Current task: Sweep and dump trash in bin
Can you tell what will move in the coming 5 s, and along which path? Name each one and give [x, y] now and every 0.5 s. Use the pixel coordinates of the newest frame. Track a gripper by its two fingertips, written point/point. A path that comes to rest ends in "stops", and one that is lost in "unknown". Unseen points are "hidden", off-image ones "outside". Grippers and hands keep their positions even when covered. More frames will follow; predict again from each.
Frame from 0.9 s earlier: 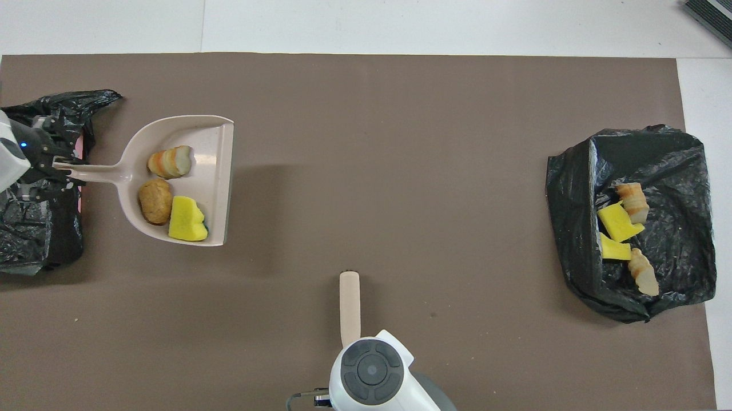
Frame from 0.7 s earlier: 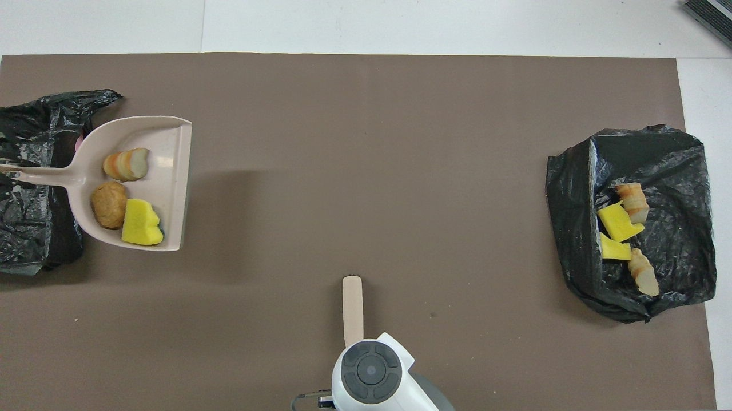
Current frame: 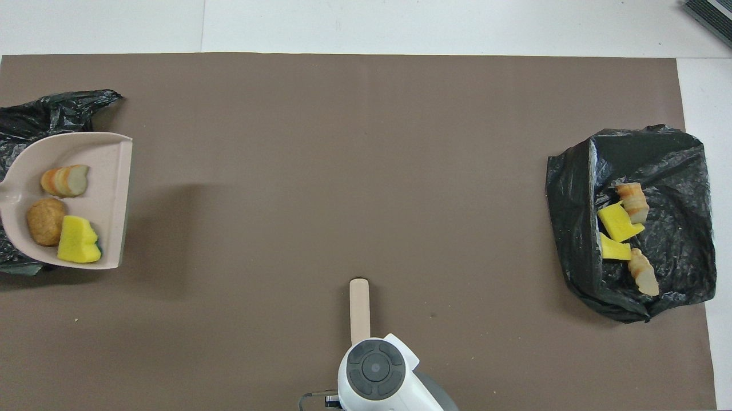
beige dustpan: [55, 199] hidden hidden hidden hidden [2, 168] [143, 155] [214, 161] [308, 179] [357, 187] [363, 185]
striped bread piece: [65, 180] hidden [1, 183] [20, 185] [19, 187] hidden [19, 187] hidden [19, 187] stops
yellow and green sponge piece: [78, 240] hidden [0, 224] [8, 229] [8, 229] [8, 229] [8, 229] hidden [8, 229] stops
robot's left gripper: outside outside outside outside outside outside [60, 198]/[50, 183] [190, 227]/[175, 219] [327, 238]/[313, 236] [371, 237]/[346, 238] [307, 184]/[262, 191]
robot's right gripper: [374, 406]/[361, 406] [379, 402]/[363, 402] [390, 385]/[345, 383] [428, 317]/[382, 310] [485, 263]/[436, 256] [535, 227]/[482, 224] [561, 203]/[505, 198] [597, 187]/[537, 178] [697, 189]/[633, 169] outside/[694, 181] outside/[690, 214]

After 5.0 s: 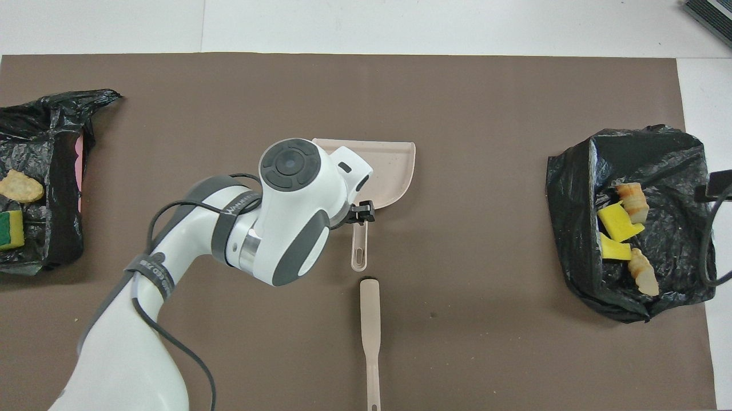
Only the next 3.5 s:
robot's left gripper: [315, 187]/[270, 195] [197, 158]/[148, 157] [80, 179]/[20, 179] [69, 200]/[4, 206] stops
robot's right gripper: outside/[693, 212] outside/[688, 210] outside/[695, 196] outside/[688, 196] outside/[687, 196] outside/[667, 198] [718, 205]/[652, 203] [720, 204]/[654, 203]

